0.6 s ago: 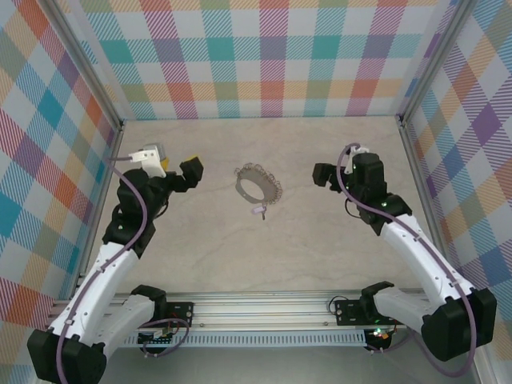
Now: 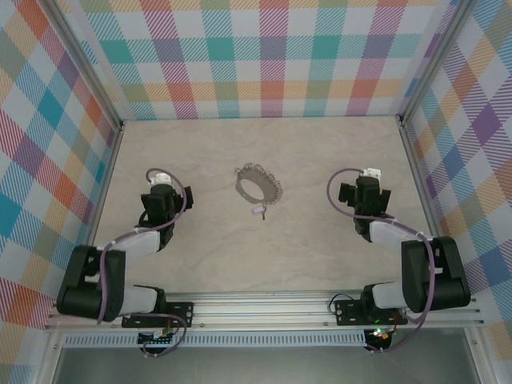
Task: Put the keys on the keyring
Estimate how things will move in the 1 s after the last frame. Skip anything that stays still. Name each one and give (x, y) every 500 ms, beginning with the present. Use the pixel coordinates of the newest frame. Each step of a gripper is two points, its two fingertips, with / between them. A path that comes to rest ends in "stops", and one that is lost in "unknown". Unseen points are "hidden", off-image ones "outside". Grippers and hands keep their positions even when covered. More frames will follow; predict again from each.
robot's left gripper: (154, 193)/(182, 188) (162, 195)/(188, 192) (166, 189)/(191, 187)
robot's right gripper: (350, 186)/(378, 190) (341, 188)/(368, 189) (341, 182)/(368, 184)

